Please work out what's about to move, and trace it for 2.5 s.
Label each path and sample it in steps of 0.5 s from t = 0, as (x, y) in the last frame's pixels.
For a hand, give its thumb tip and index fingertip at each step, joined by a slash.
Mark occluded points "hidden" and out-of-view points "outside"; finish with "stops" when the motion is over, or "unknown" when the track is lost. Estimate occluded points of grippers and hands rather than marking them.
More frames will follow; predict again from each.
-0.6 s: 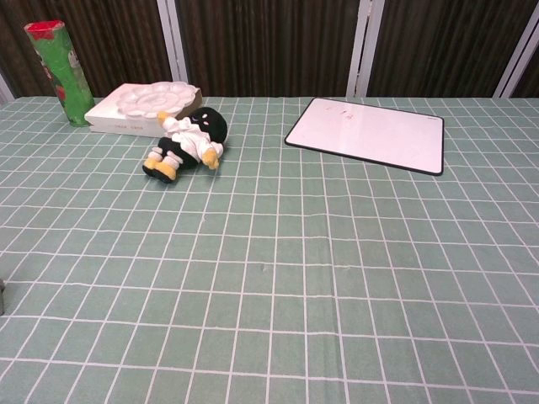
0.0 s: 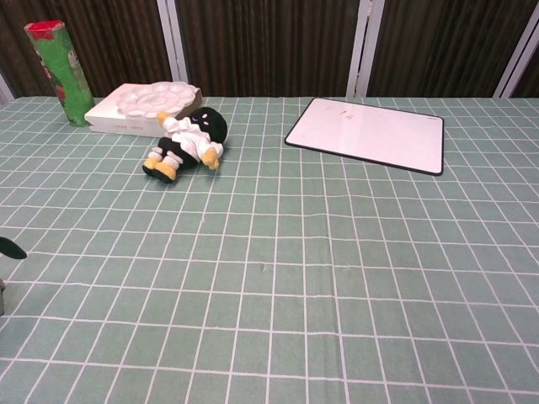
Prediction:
metal bolt: (1, 297) (1, 297) hidden (16, 274) (17, 270) (20, 266)
black robot hand: (0, 290)/(25, 256) (0, 307)/(16, 295) (0, 303)/(5, 300) (0, 281)/(7, 270) (1, 272)/(8, 259) (0, 270)/(20, 247)

